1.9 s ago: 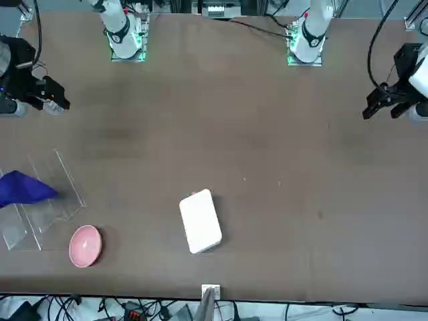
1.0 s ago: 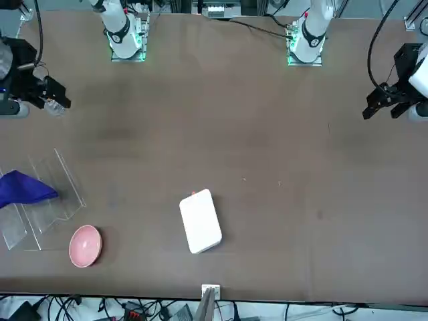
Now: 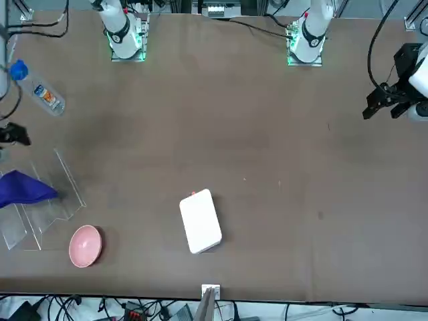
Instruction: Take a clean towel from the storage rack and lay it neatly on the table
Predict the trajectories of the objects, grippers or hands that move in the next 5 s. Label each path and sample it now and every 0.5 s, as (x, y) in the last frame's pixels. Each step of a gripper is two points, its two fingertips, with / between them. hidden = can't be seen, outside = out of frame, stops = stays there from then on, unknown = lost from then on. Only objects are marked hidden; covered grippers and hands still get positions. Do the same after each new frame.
purple towel: (21, 189) (21, 189) (21, 189) (21, 189) (21, 189) (21, 190) (24, 177) (63, 156) (107, 136) (141, 129) (163, 126)
left gripper: (29, 143)/(7, 142) outside outside outside outside outside outside outside (90, 119)/(88, 123) (128, 112)/(126, 115) (148, 112)/(147, 114)

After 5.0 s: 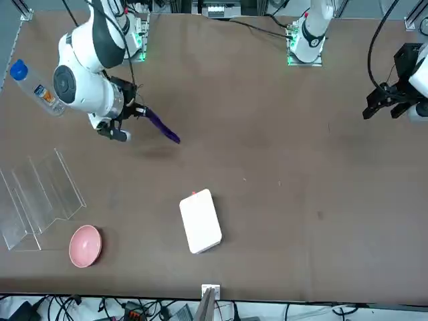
purple towel: (163, 126) (151, 138) (140, 146) (137, 149) stops
left gripper: (148, 112)/(147, 114) (133, 132)/(132, 135) (119, 152)/(118, 155) (118, 167)/(117, 169) (110, 175)/(108, 177) (111, 175)/(106, 180) (116, 169)/(112, 173) stops

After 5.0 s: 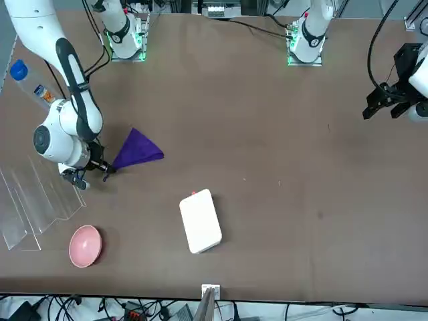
purple towel: (136, 150) (136, 150) (136, 150) (136, 150) (136, 150) (138, 148) (145, 138) stops
left gripper: (116, 169)/(114, 173) (116, 169)/(114, 172) (115, 168)/(113, 170) (113, 162)/(112, 164) (126, 143)/(124, 145) (150, 120)/(149, 122) (167, 104)/(166, 106) (171, 104)/(171, 111) (163, 122)/(161, 129) (160, 136)/(155, 141) (163, 145)/(157, 149)

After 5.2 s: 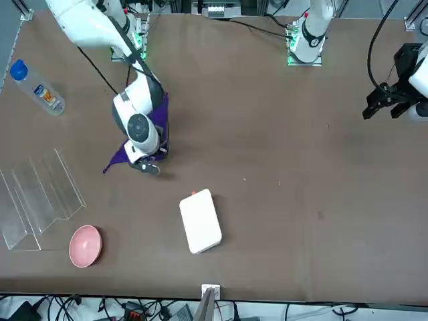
left gripper: (167, 149)/(160, 152) (171, 152)/(165, 154) stops

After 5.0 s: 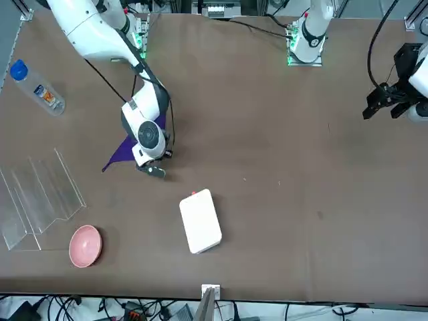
purple towel: (145, 136) (145, 136) (145, 136) (144, 135) (141, 130) (138, 127) stops
left gripper: (169, 154)/(167, 155) (167, 152)/(165, 153) (156, 143)/(154, 143) (146, 133)/(144, 134) (132, 114)/(130, 114) (126, 107)/(124, 108) (124, 104)/(120, 105) (120, 109)/(114, 111) (112, 121)/(106, 125) (78, 131)/(61, 131) (64, 123)/(37, 121)

